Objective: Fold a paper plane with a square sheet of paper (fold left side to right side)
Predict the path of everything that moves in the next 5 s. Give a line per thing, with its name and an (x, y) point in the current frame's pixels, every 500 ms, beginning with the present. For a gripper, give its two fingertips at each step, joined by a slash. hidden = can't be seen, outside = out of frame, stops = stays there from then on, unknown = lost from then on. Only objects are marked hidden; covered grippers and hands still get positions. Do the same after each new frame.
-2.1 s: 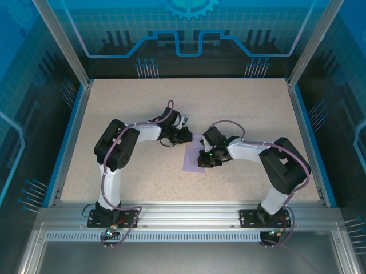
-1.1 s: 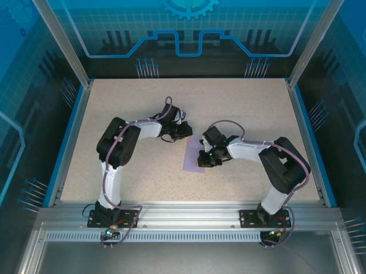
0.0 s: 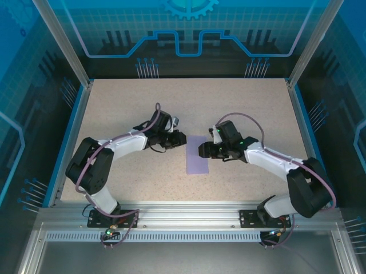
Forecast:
robot's left gripper: (183, 143)/(186, 142) (189, 153)/(192, 152) (188, 154)/(191, 153) (188, 154)/(191, 153) (186, 154)/(192, 152) (186, 154)/(198, 159) (196, 165)/(209, 176) (197, 162)/(209, 172) (202, 165)/(203, 167) (199, 164)/(199, 165) (197, 163)/(197, 163)
robot's right gripper: (200, 152)/(208, 153) (208, 159)/(218, 162) (204, 164)/(212, 167) (202, 164)/(209, 168) (200, 161)/(206, 165) (197, 149)/(202, 153) (197, 149)/(202, 152) (197, 149)/(202, 152) (198, 150)/(203, 153) (199, 143)/(205, 147) (210, 154)/(213, 155)

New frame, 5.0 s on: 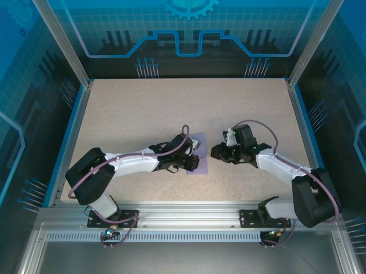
robot's left gripper: (197, 163)/(197, 163) (192, 163)/(193, 163) (191, 162)/(191, 162) (191, 162)/(191, 162) (191, 162)/(191, 162) (191, 162)/(192, 162) (190, 160)/(191, 161) stops
robot's right gripper: (210, 154)/(213, 155) (205, 169)/(205, 169) (203, 170)/(203, 170) (203, 173)/(203, 173) (205, 173)/(205, 173) (208, 172)/(208, 172) stops

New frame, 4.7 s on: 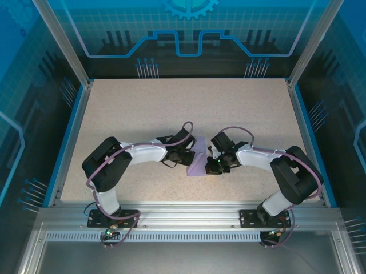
robot's left gripper: (189, 160)/(189, 160) (189, 159)/(190, 160) (189, 160)/(189, 160) (189, 160)/(190, 160) (190, 159)/(190, 160) (190, 159)/(190, 160) (190, 159)/(190, 159) (189, 159)/(191, 160) (187, 156)/(192, 158) (195, 167)/(200, 168) (192, 170)/(196, 170)
robot's right gripper: (208, 172)/(208, 172) (208, 172)/(208, 172) (208, 172)/(208, 172) (209, 168)/(209, 168) (202, 154)/(202, 154) (197, 157)/(197, 157) (199, 159)/(199, 159) stops

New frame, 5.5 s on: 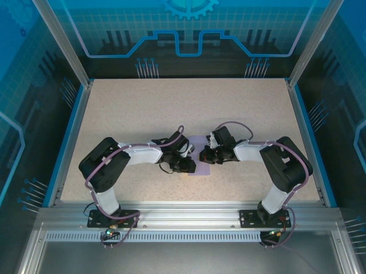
robot's right gripper: (200, 159)/(200, 159) (200, 158)/(200, 158) (196, 164)/(196, 164) (196, 167)/(196, 167) (196, 167)/(196, 167) (202, 162)/(202, 162) (206, 159)/(206, 159) (200, 161)/(200, 161) (202, 160)/(202, 160) (208, 154)/(208, 154) (207, 148)/(207, 148)

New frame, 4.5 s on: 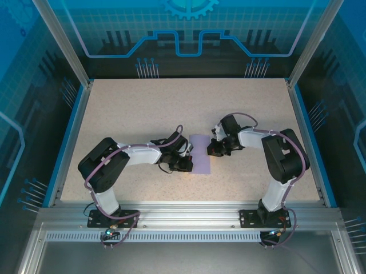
robot's left gripper: (190, 170)/(191, 170) (189, 171)/(190, 171) (189, 171)/(189, 171) (197, 165)/(197, 165) (194, 169)/(194, 169) (191, 171)/(192, 171) (187, 173)/(188, 173) (183, 176)/(183, 176) (180, 163)/(187, 162) (188, 155)/(195, 155) (191, 156)/(193, 156)
robot's right gripper: (208, 154)/(208, 154) (206, 148)/(206, 148) (199, 159)/(199, 159) (199, 159)/(199, 159) (200, 159)/(200, 159) (200, 160)/(200, 160) (200, 160)/(200, 160) (200, 159)/(200, 159) (204, 148)/(212, 148) (211, 161)/(222, 161) (210, 162)/(222, 163)

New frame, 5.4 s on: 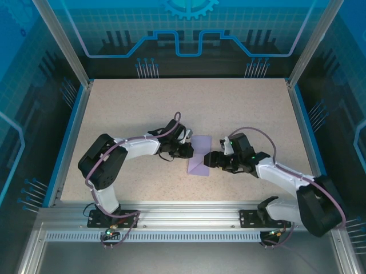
purple folded paper: (200, 155) (199, 155) (199, 153) (198, 141) (191, 128) (186, 130) (189, 132) (191, 139) (188, 148) (187, 153) (190, 152)
robot's left gripper: (191, 155)/(192, 155) (190, 154)/(192, 154) (184, 153)/(192, 154) (167, 149)/(182, 147) (176, 140)/(184, 141) (181, 142)/(184, 144) (182, 143)/(183, 144) (187, 151)/(187, 151) (177, 158)/(177, 158) (185, 161)/(186, 161) (193, 156)/(203, 159)
robot's right gripper: (204, 162)/(216, 165) (197, 157)/(206, 161) (197, 157)/(199, 157) (199, 142)/(199, 142) (191, 135)/(191, 134) (188, 136)/(188, 135) (193, 138)/(195, 136) (229, 144)/(244, 144) (244, 150)/(266, 152) (242, 151)/(264, 153) (233, 155)/(251, 156)

